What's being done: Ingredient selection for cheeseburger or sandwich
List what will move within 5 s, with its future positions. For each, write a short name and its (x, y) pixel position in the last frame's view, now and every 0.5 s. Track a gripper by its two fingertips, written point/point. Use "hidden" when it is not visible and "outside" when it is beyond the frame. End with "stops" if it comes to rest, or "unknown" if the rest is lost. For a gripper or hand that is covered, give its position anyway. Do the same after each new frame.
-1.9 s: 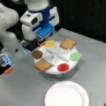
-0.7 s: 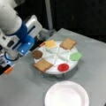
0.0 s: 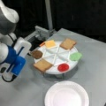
bread slice: (43, 65) (43, 65) (43, 65) (43, 65) (43, 65) (43, 65) (43, 65) (44, 65) (43, 64) (41, 62) (41, 65)
gripper: (22, 68)/(30, 56) (28, 73)/(34, 60) (31, 73)/(37, 61) (36, 73)/(42, 61) (39, 75)/(45, 62) (38, 75)/(44, 62) (39, 71)/(41, 65) (40, 68)/(41, 66) (40, 67)/(41, 65) (36, 62)/(37, 60) (35, 63)/(36, 61)

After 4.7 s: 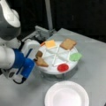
bread slice: (40, 62) (42, 68) (43, 74) (54, 82) (63, 91) (65, 96) (66, 98) (66, 100) stops
gripper: (35, 62)/(37, 60) (34, 65)/(35, 63) (37, 74)/(38, 72) (49, 81)/(50, 79) (58, 92)/(59, 90) (62, 95)/(63, 92) (64, 94)/(65, 91) (63, 100)/(67, 88) (62, 101)/(68, 84) (56, 87)/(65, 72) (46, 75)/(57, 62)

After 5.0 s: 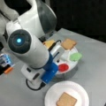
gripper: (46, 75)/(57, 62) (44, 62)/(55, 52) (45, 53)/(55, 44) (44, 49)/(54, 41) (48, 50)/(57, 42) (50, 52)/(58, 44) (50, 54)/(58, 47) (50, 55)/(59, 47) (51, 56)/(59, 48) (51, 57)/(60, 49) (52, 58)/(60, 50)

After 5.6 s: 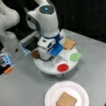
brown meat patty: (37, 54) (37, 54) (37, 56) (39, 61) (43, 66) stops
bread slice: (68, 44) (68, 44) (66, 43) (60, 43) (52, 43) hidden hidden (51, 43) stops
green lettuce leaf: (76, 57) (76, 57) (76, 55) (73, 51) (69, 46) (69, 45) stops
red tomato slice: (63, 68) (63, 68) (66, 67) (70, 62) (75, 57) (76, 56) stops
gripper: (51, 59)/(59, 51) (52, 59)/(59, 51) (53, 60)/(60, 51) (56, 60)/(57, 51) (60, 60)/(56, 51) (60, 60)/(56, 51) (57, 56)/(54, 46) (53, 49)/(53, 39) (44, 47)/(51, 39) (38, 53)/(49, 45) (33, 59)/(43, 49)

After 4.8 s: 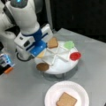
gripper: (35, 57)/(46, 48) (32, 60)/(42, 51) (29, 68)/(39, 57) (30, 70)/(39, 58) (33, 71)/(42, 59) (34, 73)/(43, 61) (36, 73)/(44, 61) (38, 75)/(45, 62) (38, 75)/(43, 62) (38, 72)/(42, 59) (38, 71)/(42, 59)

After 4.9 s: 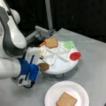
brown meat patty: (43, 67) (43, 67) (44, 67) (45, 66) (45, 67) (42, 70) (40, 80) (44, 86) (56, 91) (61, 98) (65, 98)
gripper: (38, 71)/(42, 59) (39, 70)/(42, 59) (41, 67)/(42, 64) (43, 66)/(43, 65) (43, 67)/(43, 66) (41, 69)/(41, 69) (37, 80)/(38, 79) (41, 86)/(41, 86) (53, 90)/(54, 89) (58, 98)/(58, 98) (61, 98)/(61, 97)

